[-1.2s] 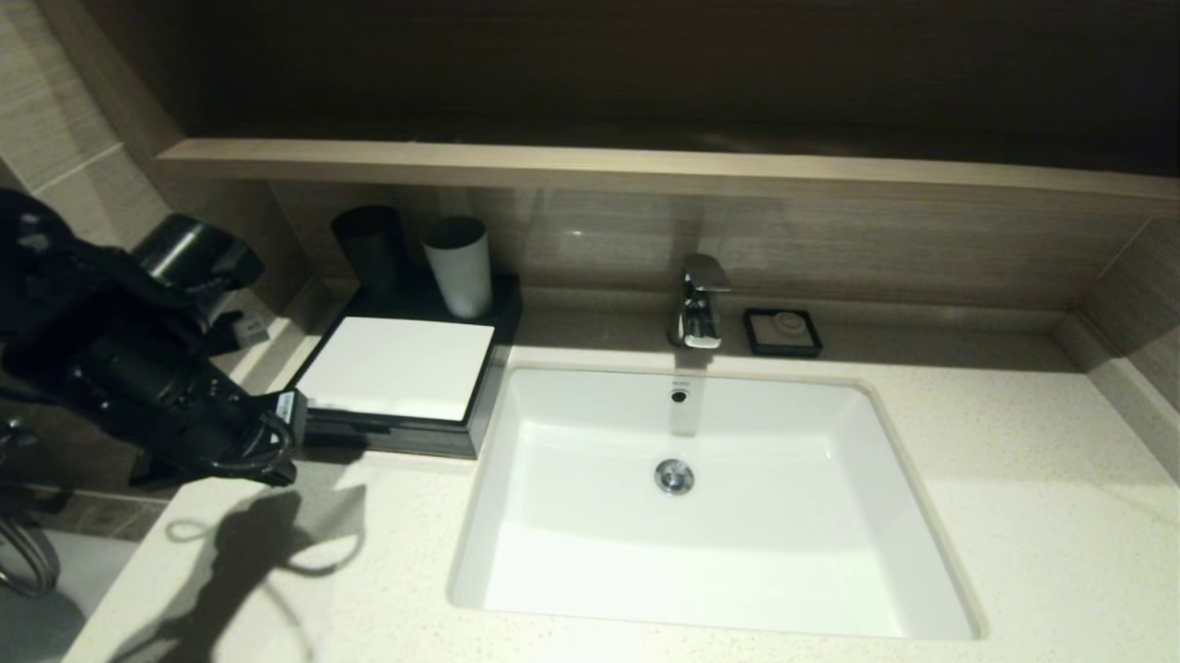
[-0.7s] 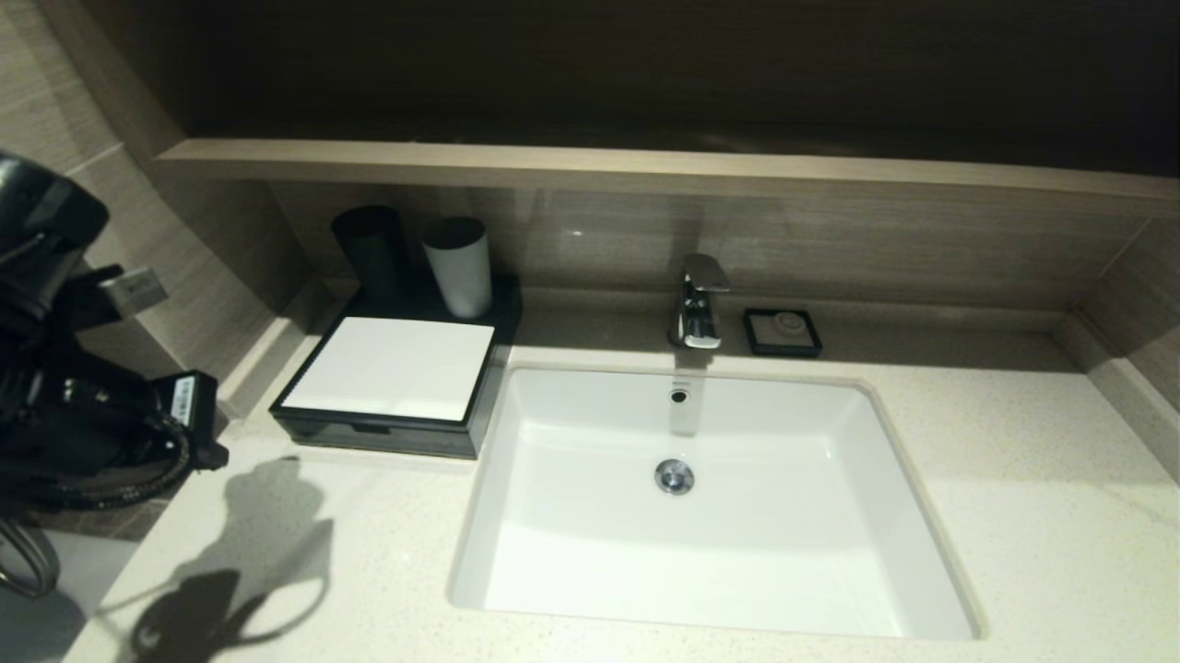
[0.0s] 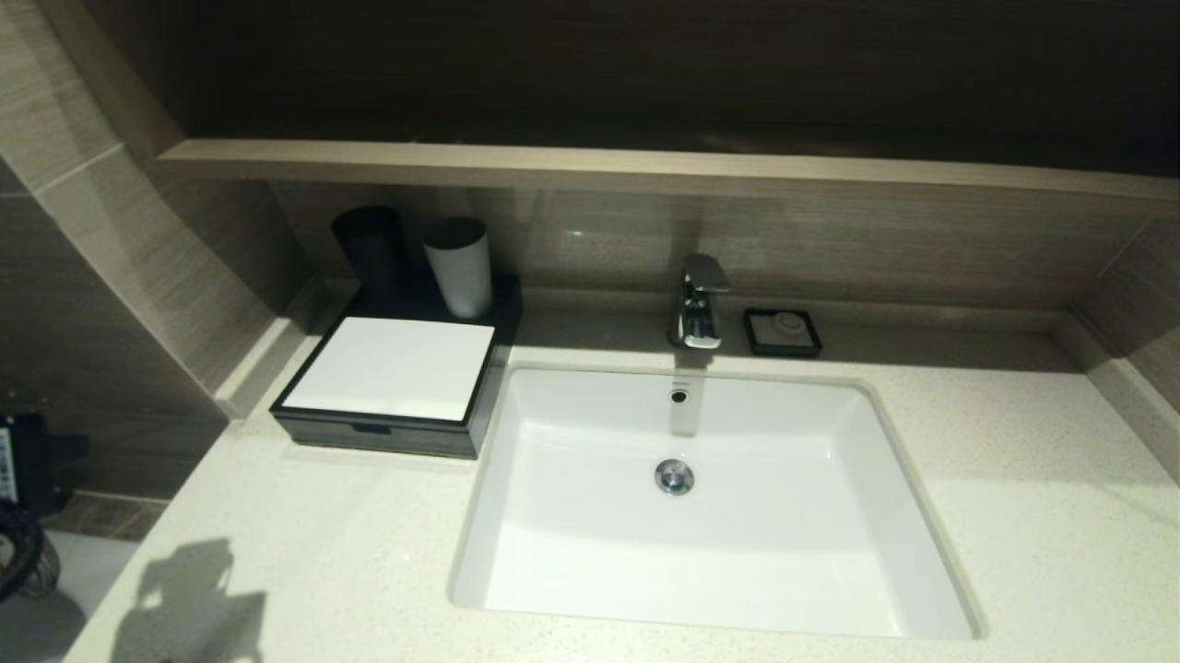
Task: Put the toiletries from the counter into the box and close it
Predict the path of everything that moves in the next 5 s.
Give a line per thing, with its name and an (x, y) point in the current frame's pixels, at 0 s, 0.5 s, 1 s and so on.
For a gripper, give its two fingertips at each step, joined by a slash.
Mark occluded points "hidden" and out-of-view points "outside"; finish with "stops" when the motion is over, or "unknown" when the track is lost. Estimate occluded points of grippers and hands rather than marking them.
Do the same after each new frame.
robot's left gripper: (76, 446)/(80, 445) outside outside outside outside outside outside outside outside outside outside

